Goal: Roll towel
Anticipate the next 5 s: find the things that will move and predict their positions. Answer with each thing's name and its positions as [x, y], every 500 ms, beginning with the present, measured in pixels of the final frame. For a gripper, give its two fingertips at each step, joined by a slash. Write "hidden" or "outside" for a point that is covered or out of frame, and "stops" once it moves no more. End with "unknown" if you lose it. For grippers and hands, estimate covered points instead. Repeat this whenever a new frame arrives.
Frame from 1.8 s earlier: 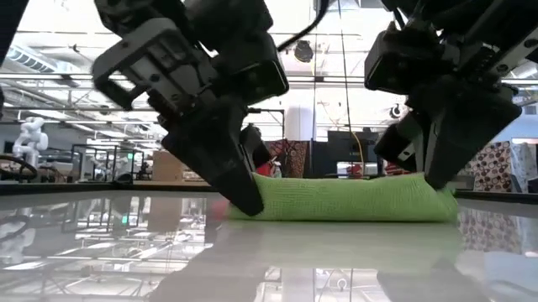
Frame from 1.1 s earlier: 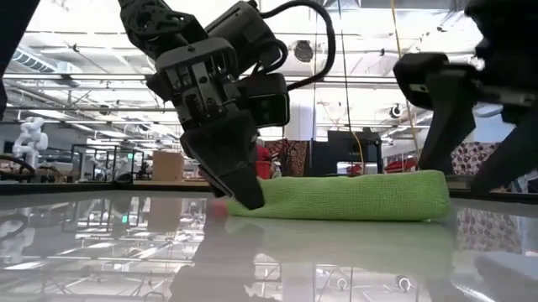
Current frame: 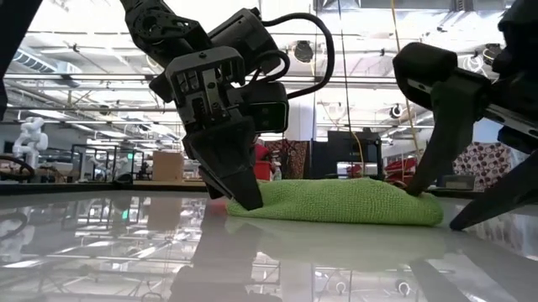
green towel: [335, 201] [324, 200] [308, 195] [308, 194] [308, 195] [307, 199] [306, 202] [307, 201] [307, 200] [307, 200] [312, 203]
robot's left gripper: [255, 210]/[255, 209] [250, 208]/[250, 207] [231, 177]/[228, 166] [302, 72]/[299, 61] [358, 136]/[356, 127] [320, 212]/[318, 209] [276, 203]/[272, 200] [244, 174]/[236, 175] [246, 131]/[236, 138] [252, 151]/[221, 176] [262, 192]/[236, 218]
robot's right gripper: [441, 227]/[405, 199] [401, 219]/[382, 202] [413, 231]/[412, 231] [416, 230]/[416, 230] [415, 230]/[415, 230] [410, 229]/[410, 229] [418, 234]/[417, 234] [420, 236]/[419, 236] [419, 236]/[418, 236] [416, 235]/[415, 235] [414, 234]/[414, 234]

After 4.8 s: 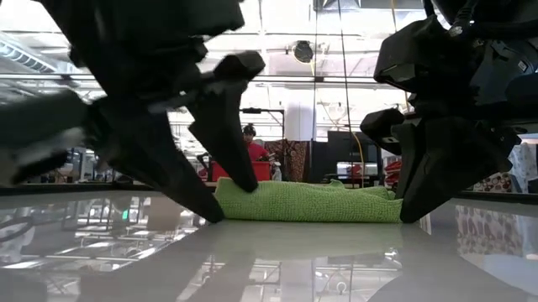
green towel: [309, 202] [316, 204] [332, 203] [355, 202] [357, 201] [338, 200] [331, 200] [348, 200] [353, 198] [348, 197] [346, 197]
robot's left gripper: [255, 188]/[223, 217] [259, 208]/[238, 229] [241, 227]/[240, 229] [249, 229]/[248, 229] [259, 215]/[259, 214] [270, 203]/[269, 202] [241, 217]/[240, 216] [233, 224]/[231, 223] [270, 157]/[248, 157] [325, 136]/[297, 158] [328, 163]/[306, 181]
robot's right gripper: [414, 234]/[414, 234] [414, 233]/[414, 233] [421, 223]/[420, 223] [472, 144]/[467, 146] [507, 169]/[439, 141] [414, 206]/[392, 182] [417, 223]/[416, 223] [427, 200]/[426, 201] [432, 212]/[432, 212] [418, 209]/[417, 209] [416, 208]/[415, 208]

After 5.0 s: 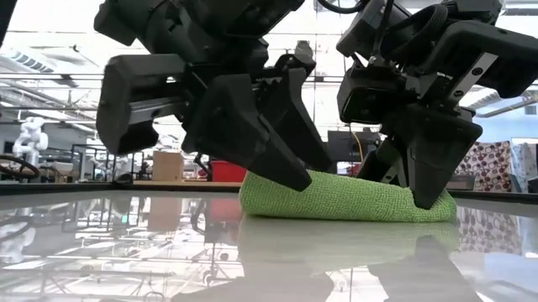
green towel: [346, 197] [344, 201] [339, 202] [331, 199] [325, 199] [316, 200] [312, 200] [318, 198] [325, 195] stops
robot's left gripper: [328, 163]/[306, 181] [338, 165]/[331, 177] [319, 209]/[311, 227] [303, 218]/[295, 236] [297, 229]/[290, 247] [298, 233]/[290, 251] [284, 219]/[275, 237] [273, 157]/[265, 169] [264, 178]/[246, 190] [268, 189]/[250, 204] [261, 198]/[254, 203]
robot's right gripper: [416, 208]/[415, 208] [410, 205]/[410, 205] [407, 174]/[398, 181] [440, 188]/[401, 175] [422, 203]/[396, 184] [390, 214]/[371, 194] [369, 215]/[367, 214] [393, 202]/[393, 202] [395, 202]/[395, 202] [394, 201]/[394, 201] [384, 196]/[384, 196]

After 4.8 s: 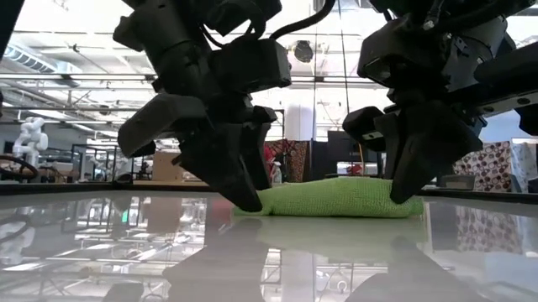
green towel: [329, 198] [317, 195] [319, 196] [321, 196] [317, 192] [311, 185] [321, 196] [330, 197] [331, 195] [327, 194] [324, 199]
robot's left gripper: [268, 203]/[254, 214] [250, 194]/[248, 195] [247, 205]/[246, 206] [247, 205]/[246, 205] [242, 200]/[241, 201] [235, 189]/[233, 190] [252, 214]/[251, 215] [255, 212]/[254, 212] [256, 201]/[255, 200] [256, 192]/[255, 191] [247, 203]/[244, 201]
robot's right gripper: [391, 197]/[391, 197] [380, 195]/[380, 195] [390, 162]/[377, 167] [291, 151]/[287, 153] [285, 202]/[285, 202] [290, 212]/[290, 211] [293, 203]/[293, 203] [347, 133]/[337, 134] [423, 126]/[396, 126] [420, 192]/[382, 179] [401, 225]/[393, 221]

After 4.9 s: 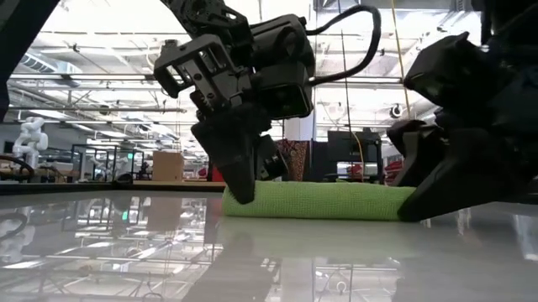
green towel: [323, 200] [328, 193] [333, 186] [338, 180] [345, 191] [351, 190] [365, 186] [383, 186] [383, 186] [382, 186] [351, 188]
robot's left gripper: [245, 201]/[243, 200] [281, 183]/[269, 172] [296, 118]/[277, 121] [281, 104]/[263, 106] [280, 126]/[258, 126] [271, 154]/[248, 163] [284, 207]/[262, 225] [287, 212]/[284, 213] [269, 218]/[268, 218] [273, 213]/[272, 213] [270, 203]/[269, 203]
robot's right gripper: [401, 223]/[386, 214] [410, 218]/[408, 218] [406, 207]/[406, 207] [414, 172]/[414, 173] [418, 194]/[418, 195] [430, 194]/[431, 195] [423, 182]/[424, 183] [494, 119]/[488, 142] [484, 100]/[472, 148] [425, 191]/[426, 196] [373, 205]/[374, 205]

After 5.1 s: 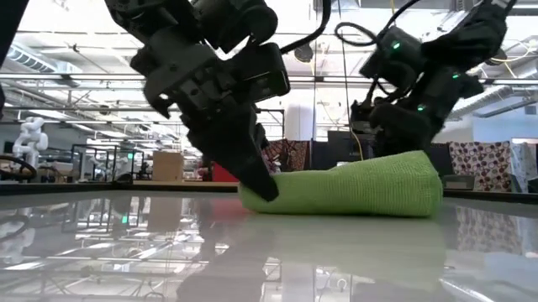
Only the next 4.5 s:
green towel: [343, 188] [346, 188] [345, 187] [344, 190] [343, 194] [342, 196] [363, 192] [355, 180] [362, 181] [371, 185]
robot's left gripper: [271, 197]/[270, 196] [289, 184]/[289, 183] [284, 178]/[284, 177] [274, 208]/[273, 207] [279, 201]/[279, 199] [275, 195]/[275, 194] [292, 172]/[283, 148] [295, 153]/[279, 157] [311, 141]/[299, 147] [308, 183]/[290, 191]
robot's right gripper: [365, 202]/[366, 203] [333, 179]/[333, 181] [348, 60]/[334, 82] [427, 115]/[400, 125] [421, 188]/[397, 182] [413, 228]/[404, 223] [447, 227]/[446, 228] [421, 189]/[421, 189] [441, 189]/[442, 190] [458, 198]/[458, 199]

